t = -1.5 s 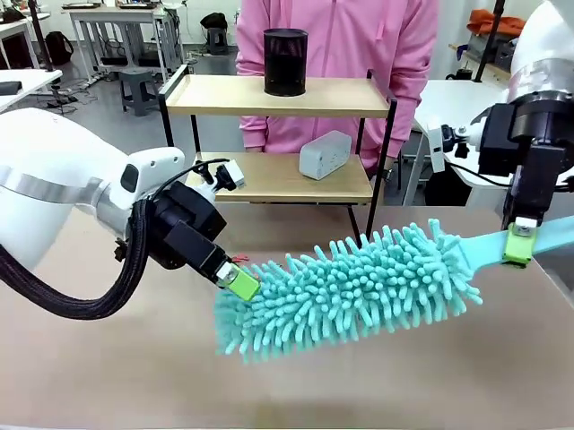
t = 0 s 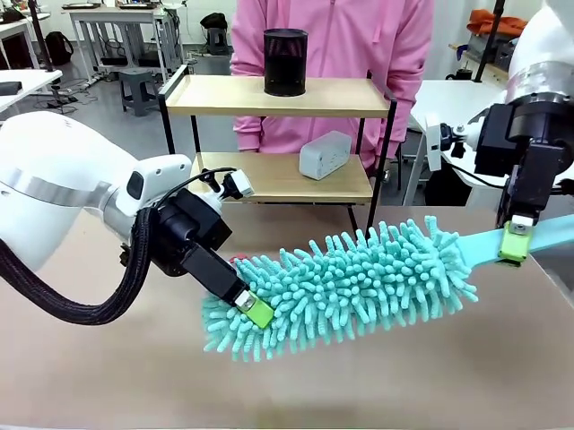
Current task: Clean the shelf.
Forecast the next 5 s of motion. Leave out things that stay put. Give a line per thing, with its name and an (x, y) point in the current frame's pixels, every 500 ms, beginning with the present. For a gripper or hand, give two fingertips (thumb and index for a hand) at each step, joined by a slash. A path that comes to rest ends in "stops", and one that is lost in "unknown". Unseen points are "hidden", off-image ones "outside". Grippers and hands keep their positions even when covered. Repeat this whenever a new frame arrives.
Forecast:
turquoise microfiber duster: (401, 272) (398, 268) (379, 265) (303, 266) (140, 90) (13, 59) (43, 138) (56, 163) (53, 158) (57, 156) (66, 153)
hand on the left: (254, 164)/(248, 173) (252, 164)/(246, 173) (250, 165)/(245, 174) (251, 163)/(246, 172) (250, 160)/(244, 169) (238, 158)/(232, 167) (193, 142)/(190, 154) (110, 106)/(117, 124) (102, 106)/(106, 122) (111, 110)/(115, 122) (120, 110)/(124, 122)
robot's left gripper: (272, 322)/(277, 324) (273, 323)/(276, 323) (265, 314)/(268, 315) (168, 312)/(177, 313) (61, 183)/(72, 185) outside (23, 170)/(26, 177) (37, 180)/(37, 188) (34, 178)/(35, 186) (29, 168)/(34, 195) (31, 165)/(36, 193)
robot's right gripper: (509, 264)/(511, 259) (503, 270)/(516, 238) (505, 254)/(519, 222) (544, 169)/outside (553, 172)/outside (547, 162)/outside stops

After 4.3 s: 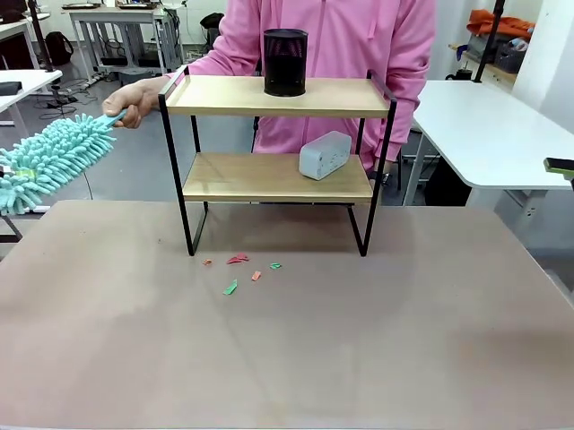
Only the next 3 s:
turquoise microfiber duster: (54, 157) (63, 154) (103, 120) (183, 49) (228, 47) (233, 47) (247, 46)
hand on the left: (108, 110)/(111, 123) (117, 110)/(120, 122) (149, 107)/(153, 118) (212, 107)/(221, 117) (242, 111)/(250, 125) (246, 112)/(255, 125) (259, 112)/(268, 124)
hand on the right: (375, 176)/(377, 185) (373, 175)/(374, 184) (369, 174)/(371, 183) (361, 172)/(363, 181) (355, 168)/(356, 177) (354, 168)/(355, 177) (361, 171)/(362, 180)
robot's left gripper: (35, 178)/(37, 185) (27, 162)/(33, 198) (24, 157)/(31, 198) (22, 174)/(40, 221) (84, 227)/(105, 277) (125, 180)/(138, 224) (134, 188)/(151, 236)
robot's right gripper: (548, 163)/outside (548, 163)/outside (548, 163)/outside (548, 163)/outside (530, 189)/(568, 130) (463, 237)/(480, 192) (474, 226)/(494, 179)

